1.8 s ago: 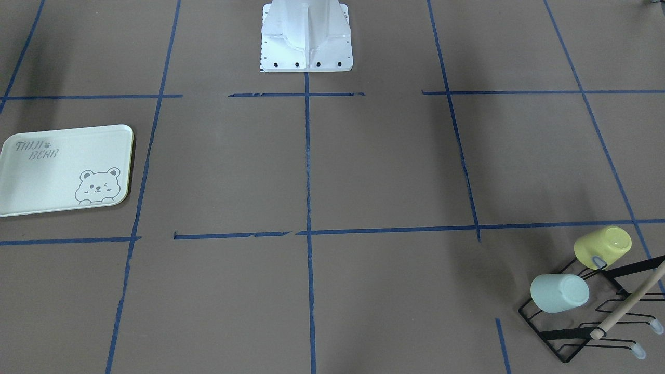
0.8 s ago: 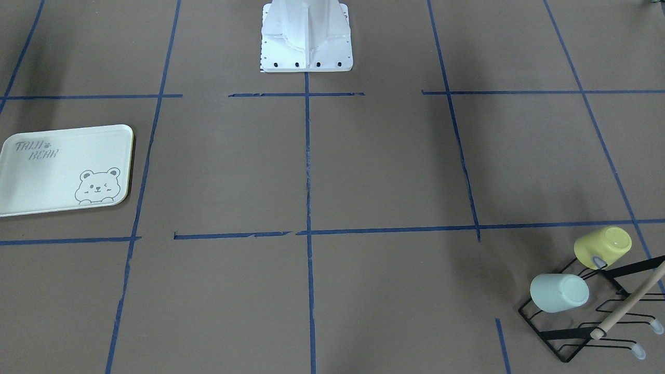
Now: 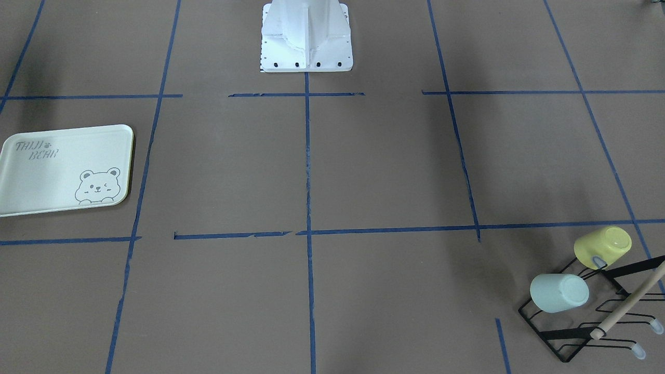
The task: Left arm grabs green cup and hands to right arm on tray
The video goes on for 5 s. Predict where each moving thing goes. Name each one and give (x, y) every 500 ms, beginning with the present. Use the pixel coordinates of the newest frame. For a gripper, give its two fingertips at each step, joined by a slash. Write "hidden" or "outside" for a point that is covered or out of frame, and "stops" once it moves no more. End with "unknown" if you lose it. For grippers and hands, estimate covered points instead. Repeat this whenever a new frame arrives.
pale green cup: (559, 293) (559, 293) (559, 293) (559, 293) (559, 293) (559, 293) (559, 293) (560, 293) (562, 293) (565, 293) (566, 268)
robot's left gripper: outside outside outside/(646, 115) (657, 182)/(615, 178) (621, 244)/(577, 249) (611, 276)/(565, 282) (592, 285)/(547, 290) (591, 285)/(547, 291) (589, 286)/(547, 291) (582, 288)/(550, 292) (611, 275)/(578, 279)

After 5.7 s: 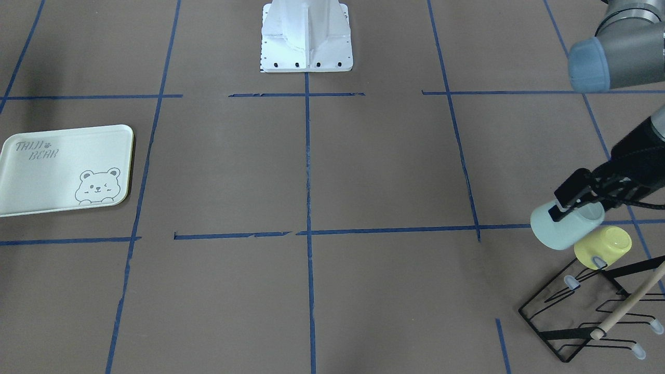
pale green cup: (567, 223) (455, 180) (399, 142) (349, 104) (316, 65) (311, 22) (305, 19) (300, 16) (290, 13) (286, 11) (284, 11)
robot's left gripper: (588, 217)/(555, 218) (475, 175)/(446, 174) (389, 149)/(365, 144) (340, 112)/(322, 100) (325, 69)/(315, 54) (316, 32)/(314, 13) (312, 24)/(310, 4) (306, 23)/(305, 4) (292, 19)/(292, 1) stops
robot's right gripper: outside (45, 122)/(9, 142) (161, 111)/(133, 130) (207, 66)/(188, 91) (245, 17)/(233, 51) outside/(265, 20) outside/(268, 21) outside/(272, 18) outside/(279, 13) outside/(285, 3) outside

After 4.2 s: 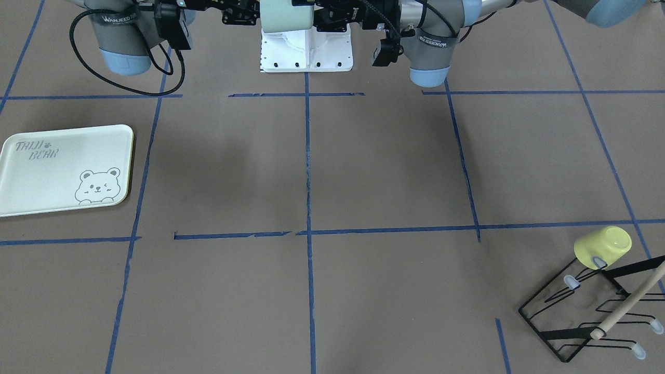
pale green cup: (287, 11) (285, 11) (283, 11) (240, 39) (155, 98) (69, 156) (33, 164) (32, 161) (41, 159) (48, 159) (50, 158)
robot's left gripper: (291, 18)/(291, 0) (292, 17)/outside (297, 20)/outside (305, 32)/(305, 7) (314, 68)/(308, 51) (332, 117)/(317, 111) (374, 153)/(345, 152) (409, 144)/(374, 146) (415, 141)/(378, 143) stops
robot's right gripper: outside/(281, 12) outside outside (266, 7)/(266, 9) (172, 93)/(173, 94) (76, 152)/(75, 153) (40, 162)/(39, 163) (55, 156)/(54, 156) (57, 156)/(55, 156) (67, 159)/(64, 159) (71, 157)/(45, 158)

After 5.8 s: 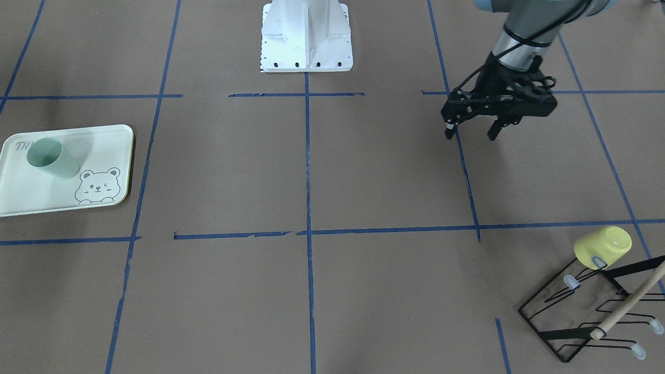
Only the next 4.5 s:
robot's left gripper: (490, 138)/(451, 137) (611, 113)/(569, 105) outside/(652, 88) outside/(663, 78) outside/(664, 78) outside/(664, 76) outside/(664, 74) outside/(664, 75) outside outside

